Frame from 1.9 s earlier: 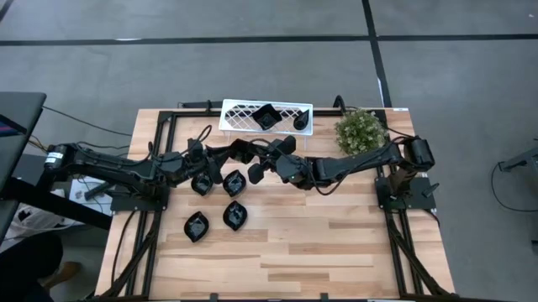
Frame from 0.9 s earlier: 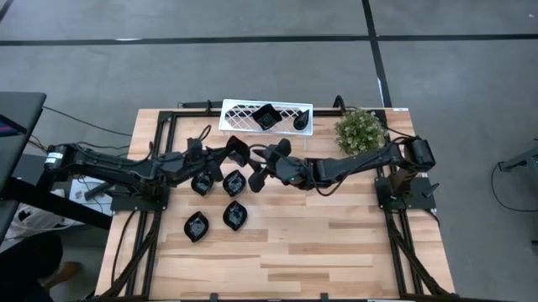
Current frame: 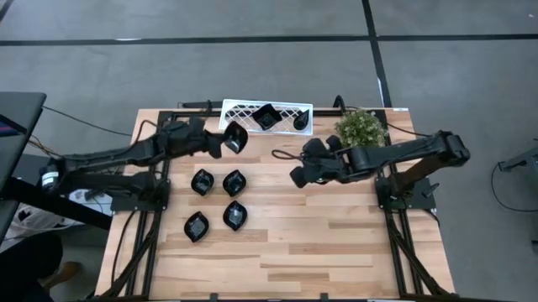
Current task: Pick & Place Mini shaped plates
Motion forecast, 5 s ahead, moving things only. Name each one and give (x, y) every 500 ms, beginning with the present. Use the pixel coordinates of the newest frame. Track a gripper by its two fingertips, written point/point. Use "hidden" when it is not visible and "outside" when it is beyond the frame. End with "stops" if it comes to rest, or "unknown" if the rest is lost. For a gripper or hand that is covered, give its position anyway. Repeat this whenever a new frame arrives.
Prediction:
black leaf-shaped mini plate: (235, 138) (233, 122) (241, 114) (239, 113) (236, 113) (235, 113) (237, 113) stops
left gripper: (230, 135)/(230, 138) (229, 121)/(228, 125) (237, 112)/(236, 116) (234, 112)/(234, 115) (232, 111)/(231, 114) (231, 111)/(230, 114) (233, 111)/(232, 115) (234, 112)/(233, 115) (237, 112)/(232, 116) (237, 111)/(230, 117) (234, 114)/(226, 120)
right gripper: (301, 154)/(298, 162) (314, 154)/(313, 160) (324, 153)/(325, 155) (328, 155)/(329, 157) (332, 157)/(332, 158) (335, 157)/(335, 159) stops

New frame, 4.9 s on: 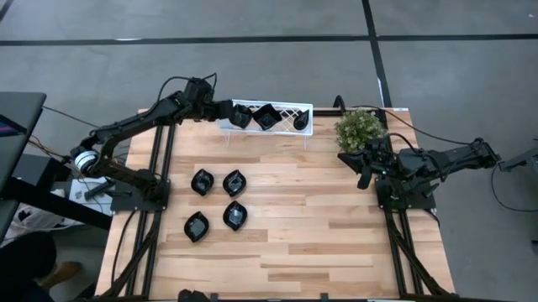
left gripper: (235, 111)/(228, 117) (226, 128)/(218, 133) (220, 160)/(211, 163) (213, 176)/(203, 179) (206, 177)/(196, 181) stops
right gripper: (337, 154)/(338, 157) (337, 154)/(338, 157) (337, 154)/(338, 157) (337, 154)/(338, 157) (337, 156)/(338, 158) (343, 155)/(344, 157) (343, 162)/(343, 164) (338, 172)/(338, 174) (344, 171)/(345, 172) stops

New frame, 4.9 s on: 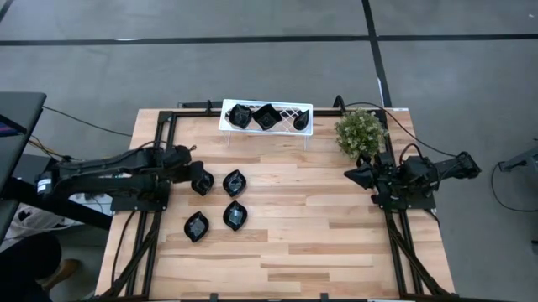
black leaf-shaped mini plate: (202, 182) (202, 182) (202, 182) (202, 181) (203, 180) (203, 179) (207, 176) (213, 167) (223, 151) (231, 131) (238, 115)
left gripper: (205, 175)/(195, 179) (204, 178)/(194, 180) (202, 179)/(193, 181) (202, 179)/(194, 181) (201, 178)/(196, 180) (200, 178)/(197, 180) (203, 174)/(200, 176) (208, 165)/(205, 167) (216, 149)/(215, 151) (225, 129)/(224, 131) (233, 112)/(231, 115)

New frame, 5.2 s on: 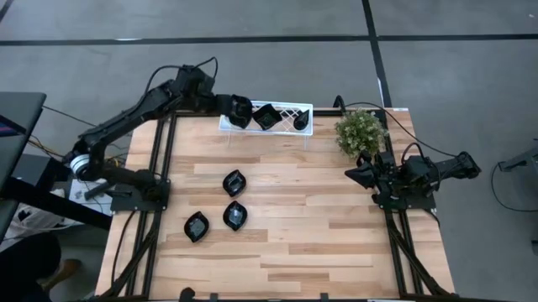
left gripper: (235, 107)/(233, 110) (232, 106)/(230, 109) (235, 110)/(232, 113) (235, 111)/(232, 113) (235, 111)/(232, 113) (235, 111)/(232, 113) (237, 110)/(230, 114) (237, 110)/(227, 114) (230, 118)/(220, 123) (226, 152)/(217, 156) (227, 165)/(217, 168)

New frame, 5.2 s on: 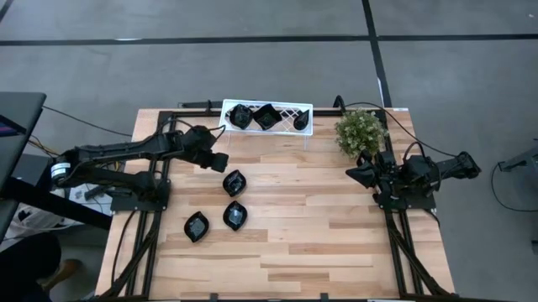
left gripper: (226, 165)/(217, 169) (229, 165)/(219, 169) (230, 162)/(220, 166) (232, 169)/(222, 172) (234, 177)/(224, 180) (235, 179)/(224, 181) (235, 178)/(225, 180) (236, 177)/(225, 180) (235, 179)/(224, 180) stops

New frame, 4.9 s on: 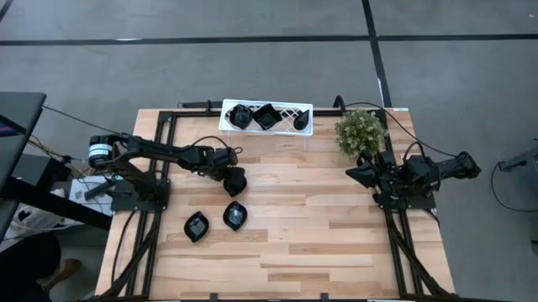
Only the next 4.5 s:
black leaf-shaped mini plate: (235, 183) (237, 180) (237, 166) (238, 137) (241, 114) (242, 111) (239, 110) (240, 113) stops
left gripper: (231, 181)/(227, 182) (233, 178)/(229, 180) (232, 164)/(229, 166) (232, 137)/(230, 139) (235, 114)/(234, 117) stops

